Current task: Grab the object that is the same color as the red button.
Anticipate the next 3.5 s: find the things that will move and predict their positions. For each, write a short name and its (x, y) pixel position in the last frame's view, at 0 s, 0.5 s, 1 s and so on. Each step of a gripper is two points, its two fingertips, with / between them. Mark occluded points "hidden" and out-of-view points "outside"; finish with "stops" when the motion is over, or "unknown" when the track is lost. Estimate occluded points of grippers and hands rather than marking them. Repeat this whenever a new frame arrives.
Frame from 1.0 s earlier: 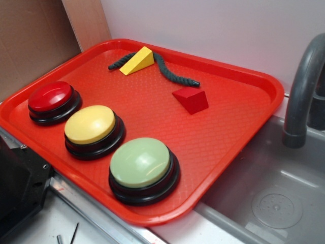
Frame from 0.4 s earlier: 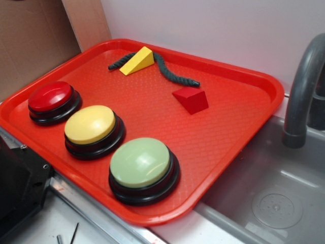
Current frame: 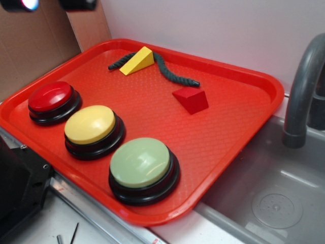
red wedge block: (192, 99) (192, 99) (192, 99) (193, 98) (190, 85) (171, 54) (152, 24) (136, 0)
robot's right gripper: (35, 13)/(82, 11) (101, 50)/(148, 36) (151, 83)/(189, 67) (175, 108)/(209, 94) (187, 109)/(212, 97) (180, 103)/(208, 97) (158, 54)/(191, 51) outside

